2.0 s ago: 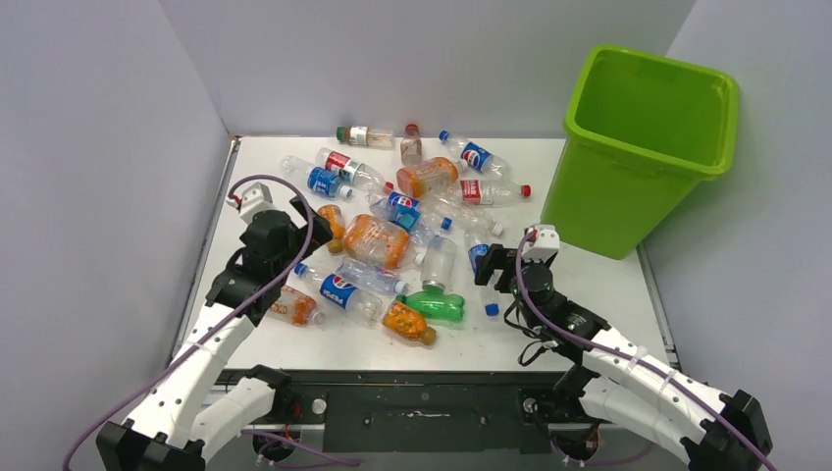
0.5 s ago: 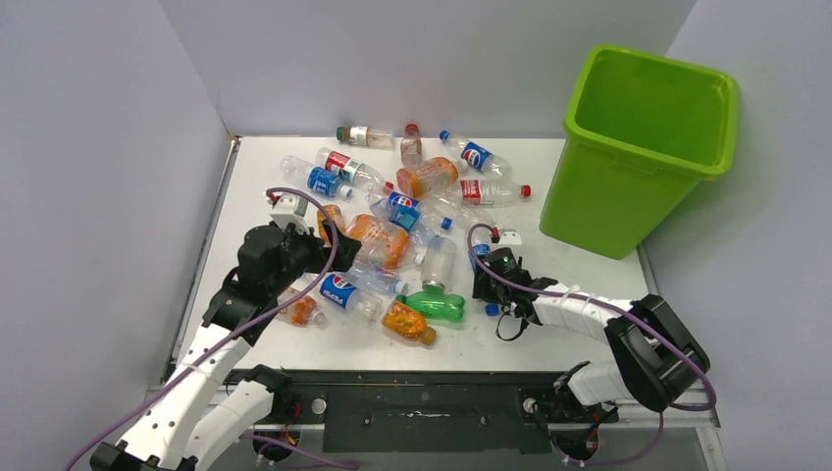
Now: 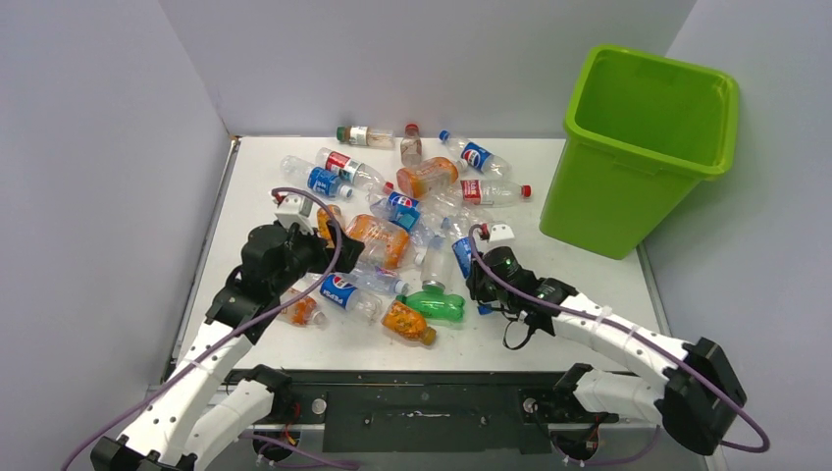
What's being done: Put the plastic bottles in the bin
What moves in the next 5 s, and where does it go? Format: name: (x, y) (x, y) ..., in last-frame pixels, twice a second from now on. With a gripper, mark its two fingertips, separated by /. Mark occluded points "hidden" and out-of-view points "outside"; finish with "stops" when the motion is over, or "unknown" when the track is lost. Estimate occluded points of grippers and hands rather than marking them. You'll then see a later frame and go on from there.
clear bottle with blue label: (468, 263) (444, 274) (438, 285) (436, 297) (438, 303) (440, 286) (424, 252) (423, 252) (494, 159) (579, 89) (639, 76)
robot's left gripper: (328, 240)/(363, 244) (389, 251)/(406, 298) (399, 250)/(400, 294) (412, 268)/(409, 297) (416, 281)/(416, 305) (408, 275)/(417, 299) (402, 258)/(417, 277) (398, 257)/(413, 277) (368, 237)/(402, 273) (348, 227)/(389, 258) (341, 228)/(383, 257)
robot's right gripper: (471, 282)/(479, 280) (453, 300)/(461, 295) (450, 316)/(457, 309) (442, 321)/(448, 312) (433, 319)/(454, 288) (485, 254)/(515, 224) (446, 237)/(477, 214) (433, 225)/(442, 220) (502, 135)/(520, 131) (603, 72)/(622, 85) (681, 64)/(692, 83)

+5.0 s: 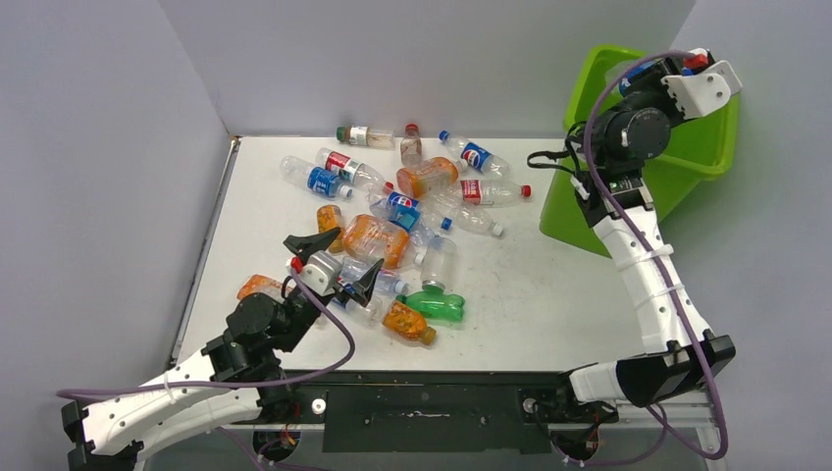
clear bottle with blue label: (643, 75) hidden hidden (609, 138) stops
green plastic bottle: (433, 306) (433, 306) (433, 306) (433, 306) (433, 306) (434, 307) (431, 300) (432, 281) (435, 257) stops
Pepsi bottle with blue cap: (341, 293) (341, 293) (341, 293) (341, 293) (341, 293) (340, 294) (336, 303) stops
small orange bottle with gold cap: (408, 323) (408, 323) (408, 323) (408, 323) (408, 323) (408, 328) (404, 339) stops
robot's left gripper: (342, 228)/(383, 257) (348, 229)/(389, 259) (356, 235)/(395, 265) (385, 261)/(410, 302) (394, 286)/(412, 328) (399, 288)/(416, 331) (399, 287)/(417, 331) (380, 254)/(410, 293) (389, 242)/(414, 266) (429, 247)/(441, 267) (437, 257)/(442, 269)
robot's right gripper: (683, 66)/(695, 84) (622, 39)/(668, 79) (493, 151)/(536, 151) (454, 291)/(483, 284) (438, 305)/(466, 296) (421, 319)/(450, 304) (434, 318)/(452, 309) (432, 293)/(449, 278) (437, 282)/(450, 265) (434, 282)/(443, 263) (426, 287)/(440, 261)

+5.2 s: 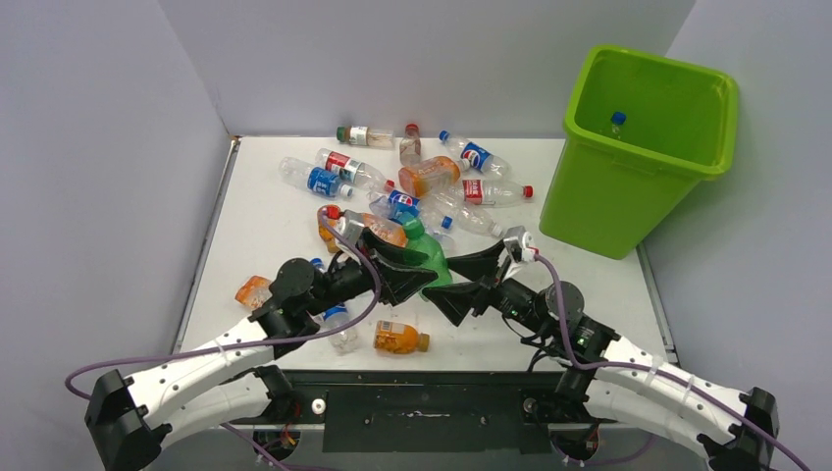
green plastic bottle: (428, 255) (401, 243) (398, 248) (397, 248) (407, 238) (505, 158) hidden hidden hidden hidden hidden
robot's left gripper: (429, 257)/(436, 270) (395, 236)/(409, 255) (392, 243)/(406, 262) (395, 246)/(408, 265) (386, 242)/(413, 279) (358, 230)/(392, 264) (338, 219)/(377, 242) (337, 219)/(377, 242) (333, 220)/(374, 242) (323, 221)/(367, 237) (318, 235)/(362, 242)
robot's right gripper: (424, 287)/(443, 260) (431, 250)/(459, 222) (395, 233)/(425, 205) (393, 232)/(406, 220) (393, 233)/(404, 223) (503, 108)/(524, 104) (644, 58)/(662, 72) (680, 51)/(691, 67) (651, 27)/(686, 71) (493, 71)/(545, 79) (435, 253)/(470, 244)

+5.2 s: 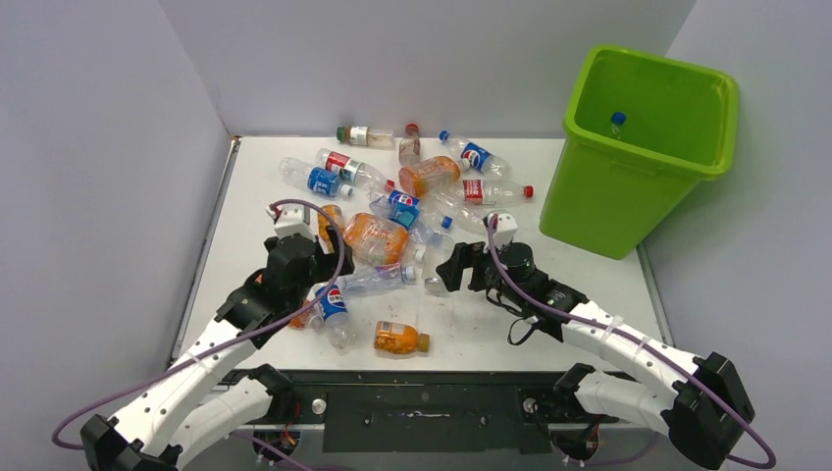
Pepsi bottle with blue cap: (334, 308) (334, 307) (339, 304) (338, 304) (356, 248) (381, 238) (381, 250) (384, 252) (388, 253) (486, 183) (583, 118)
robot's left gripper: (310, 256)/(350, 249) (321, 294)/(358, 281) (316, 309)/(352, 294) (332, 312)/(350, 305) (349, 241)/(363, 245) (383, 246)/(393, 260) (381, 243)/(391, 259) (387, 250)/(396, 266) (376, 238)/(402, 277) (347, 223)/(383, 253) (342, 220)/(379, 247)
robot's right gripper: (438, 268)/(471, 261) (439, 271)/(470, 264) (438, 273)/(469, 266) (438, 274)/(470, 266) (433, 248)/(463, 233) (435, 235)/(453, 206) (392, 249)/(409, 220) (383, 226)/(403, 201) (383, 217)/(393, 206) (456, 152)/(474, 142) (608, 73)/(632, 82)

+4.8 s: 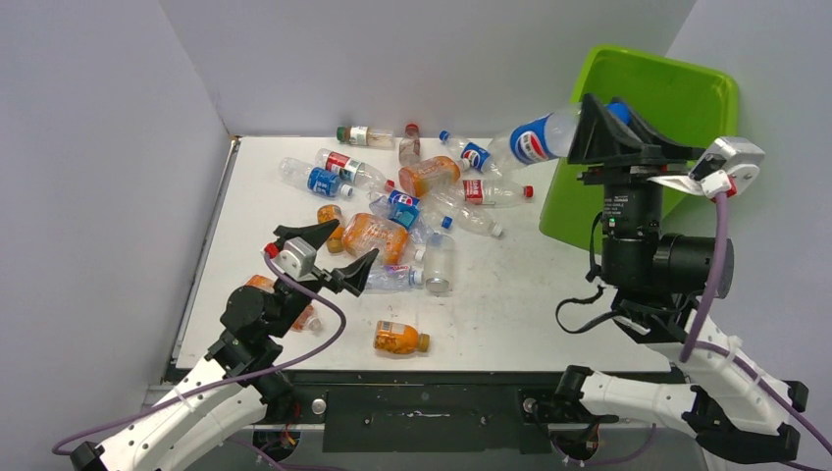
Pepsi bottle with blue cap: (553, 135) (622, 101) (654, 83) hidden hidden hidden hidden hidden hidden hidden hidden
robot's left gripper: (340, 220)/(378, 247) (344, 222)/(382, 249) (348, 225)/(385, 252) (350, 226)/(387, 253) (350, 226)/(387, 254) (342, 225)/(381, 248) (363, 238)/(397, 269) (398, 313)/(404, 357) (395, 320)/(399, 361) (393, 308)/(403, 348) (393, 311)/(402, 339)
robot's right gripper: (584, 92)/(606, 94) (646, 51)/(666, 65) (709, 43)/(723, 62) (689, 59)/(701, 75) (659, 45)/(691, 85) (530, 54)/(579, 68) (447, 249)/(481, 245) (466, 280)/(495, 279) stops

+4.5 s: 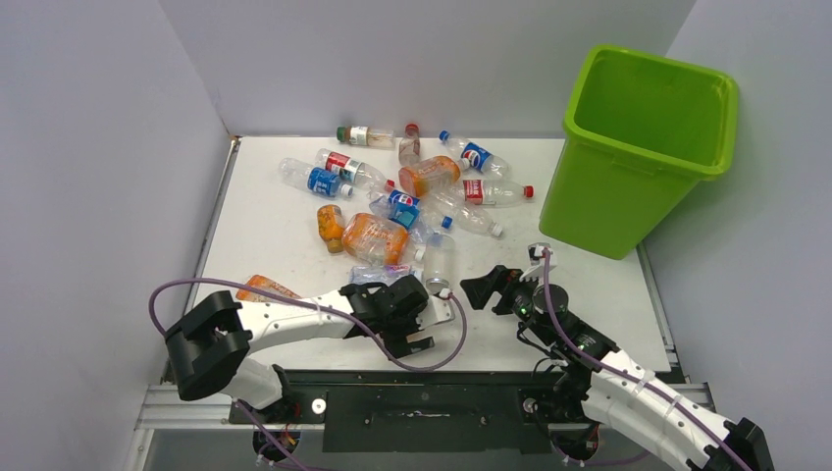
small orange bottle with gold cap: (403, 332) hidden hidden hidden (390, 265) (390, 267) (381, 281) (395, 282) (395, 280) (395, 278) (414, 249)
robot's left gripper: (394, 309)/(404, 348) (392, 310)/(402, 338) (400, 274)/(415, 307) (404, 257)/(420, 290) (397, 254)/(413, 289) (395, 256)/(412, 291) (405, 267)/(417, 294) (406, 265)/(420, 300) (408, 268)/(420, 297) (407, 268)/(419, 296) (395, 254)/(417, 298)
robot's right gripper: (462, 282)/(491, 281) (464, 282)/(492, 281) (454, 277)/(472, 266) (424, 269)/(434, 243) (387, 264)/(407, 236) (387, 254)/(396, 242) (371, 281)/(382, 262) (387, 278)/(400, 260) (382, 283)/(409, 249) (387, 266)/(402, 251) (399, 246)/(417, 232)

